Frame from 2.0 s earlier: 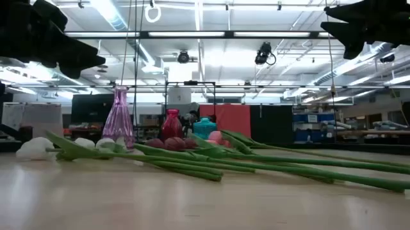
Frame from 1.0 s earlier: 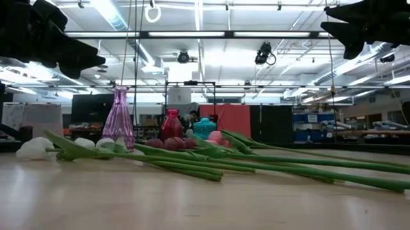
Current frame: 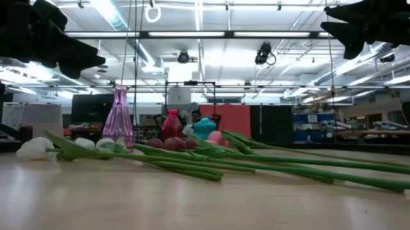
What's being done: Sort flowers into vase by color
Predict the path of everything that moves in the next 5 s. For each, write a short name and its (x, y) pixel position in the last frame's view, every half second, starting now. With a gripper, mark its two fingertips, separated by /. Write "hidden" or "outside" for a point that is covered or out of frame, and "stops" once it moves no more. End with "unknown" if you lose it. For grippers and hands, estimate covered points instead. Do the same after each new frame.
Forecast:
robot's left gripper: (104, 61)/(96, 53) (104, 61)/(96, 53) (106, 30)/(98, 13) (105, 29)/(98, 12) (109, 32)/(104, 16) (118, 54)/(115, 39) (119, 46)/(117, 29) (119, 50)/(117, 35) (119, 50)/(117, 34) (113, 48)/(111, 33) (107, 60)/(104, 47)
robot's right gripper: (325, 13)/(320, 26) (325, 13)/(320, 26) (326, 11)/(321, 24) outside/(329, 5) (307, 21)/(304, 36) (265, 78)/(266, 87) (267, 131)/(269, 133) (272, 155)/(274, 155) (272, 141)/(272, 141) (196, 45)/(196, 46) (157, 3)/(157, 4)

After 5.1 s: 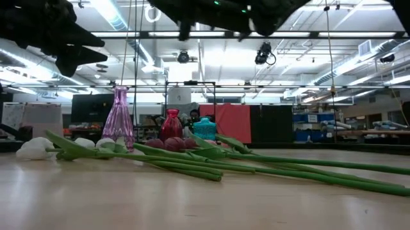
pink tulip: hidden (126, 19) (129, 18) (141, 24) (152, 36) (157, 47) (156, 61) (153, 73) stops
robot's left gripper: (106, 59)/(103, 45) (102, 39)/(94, 22) (99, 55)/(91, 41) (97, 72)/(90, 61) (99, 69)/(94, 57) (100, 69)/(96, 57) (99, 70)/(94, 58) (99, 75)/(98, 64) stops
robot's right gripper: outside outside outside (134, 6)/(135, 7) (148, 36)/(148, 36) (152, 45)/(153, 46) (160, 62)/(161, 65) (209, 85)/(214, 89) (251, 128)/(256, 130) (255, 136)/(262, 137) (258, 148)/(265, 147)

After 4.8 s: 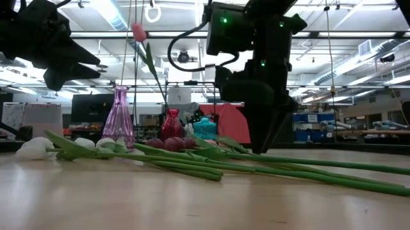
pink tulip: (265, 158) (265, 158) (262, 150) (253, 119) (208, 52) (183, 36) (181, 49) (184, 66) (188, 73) stops
dark red tulip: (259, 158) (259, 158) (258, 158) (252, 161) stops
robot's left gripper: (99, 76)/(99, 64) (99, 76)/(99, 64) (99, 76)/(99, 64) (99, 76)/(98, 64) (99, 76)/(97, 63) (91, 81)/(84, 67) (90, 81)/(83, 66) (89, 82)/(83, 68) (90, 83)/(84, 70) (92, 83)/(88, 70) (93, 83)/(90, 71)
robot's right gripper: (257, 154)/(264, 152) (249, 148)/(256, 148) (257, 157)/(260, 156) (272, 133)/(272, 133) (201, 49)/(201, 49) (182, 28)/(182, 28) (174, 54)/(174, 54) (184, 72)/(187, 75) (230, 100)/(234, 103) (236, 135)/(242, 136) (232, 149)/(238, 145)

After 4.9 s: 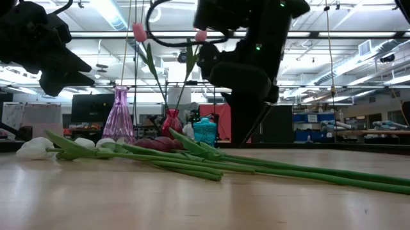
pink tulip: (250, 160) (255, 158) (259, 149) (238, 105) (218, 102) (236, 146) (236, 147) (237, 138) (242, 114) (244, 99) (223, 81)
dark red tulip: (237, 158) (242, 158) (247, 153) (250, 144) (251, 153) stops
dark red tulip: (238, 167) (232, 172) (227, 175) stops
white tulip: (119, 155) (114, 157) (110, 159) stops
white tulip: (140, 159) (128, 161) (118, 163) stops
white tulip: (151, 162) (139, 165) (130, 168) stops
robot's left gripper: (93, 83)/(90, 71) (93, 83)/(90, 71) (93, 84)/(90, 71) (93, 84)/(90, 71) (93, 84)/(90, 71) (94, 84)/(93, 72) (94, 85)/(92, 73) (94, 85)/(92, 73) (91, 86)/(87, 72) (96, 69)/(91, 55) (101, 69)/(100, 59)
robot's right gripper: (235, 147)/(241, 144) (227, 163)/(231, 160) (239, 160)/(239, 159) (238, 102)/(238, 102) (203, 36)/(203, 36) (223, 109)/(224, 110) (222, 152)/(225, 150) (231, 157)/(231, 156) (232, 108)/(232, 108) (259, 109)/(259, 109) (216, 71)/(216, 71)

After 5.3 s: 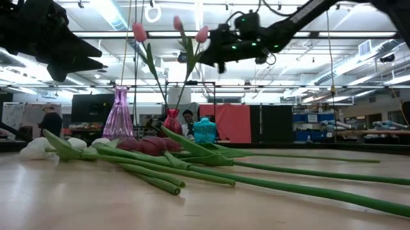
pink tulip: (154, 72) (154, 72) (154, 72) (154, 72) (155, 72) (159, 74) (163, 74) stops
pink tulip: (196, 63) (173, 62) (161, 55) (161, 55) (163, 65) (167, 74) (172, 75) stops
red glass vase: (172, 130) (172, 130) (172, 130) (172, 130) (172, 130) (176, 130) (181, 130) stops
robot's left gripper: (102, 66)/(101, 55) (102, 68)/(100, 57) (101, 68)/(100, 58) (100, 71)/(98, 60) (99, 73)/(98, 62) (98, 75)/(95, 64) (95, 79)/(91, 67) (96, 79)/(93, 68) (97, 62)/(93, 49) (94, 75)/(91, 64) (94, 78)/(92, 66)
robot's right gripper: (190, 56)/(190, 56) (168, 54)/(168, 54) (161, 46)/(161, 46) (160, 50)/(160, 50) (162, 64)/(162, 64) (173, 84)/(173, 84) (187, 87)/(187, 89) (221, 76)/(221, 79) (249, 80)/(251, 83) (247, 97)/(249, 102) (244, 132)/(244, 133)

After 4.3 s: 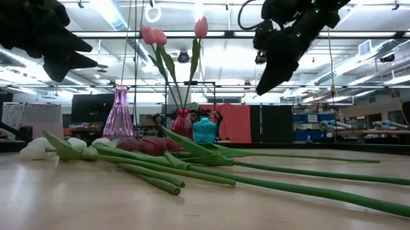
dark red tulip: (254, 153) (253, 153) (252, 153) (252, 153) (252, 153) (255, 153) (252, 148) (243, 122) (229, 86) (201, 58) (202, 40)
robot's left gripper: (96, 65)/(91, 51) (94, 79)/(92, 67) (95, 77)/(93, 65) (95, 77)/(94, 66) (95, 77)/(94, 66) (95, 77)/(94, 66) (94, 79)/(92, 67) (91, 80)/(88, 68) (96, 76)/(94, 66) (98, 71)/(96, 61) (103, 63)/(100, 52)
robot's right gripper: (257, 91)/(258, 95) (228, 109)/(230, 113) (260, 153)/(257, 152) (259, 161)/(258, 160) (263, 161)/(263, 161) (265, 161)/(265, 161) (275, 153)/(274, 153) (253, 130)/(253, 130) (233, 91)/(233, 91) (194, 61)/(194, 61) (168, 7)/(168, 7)

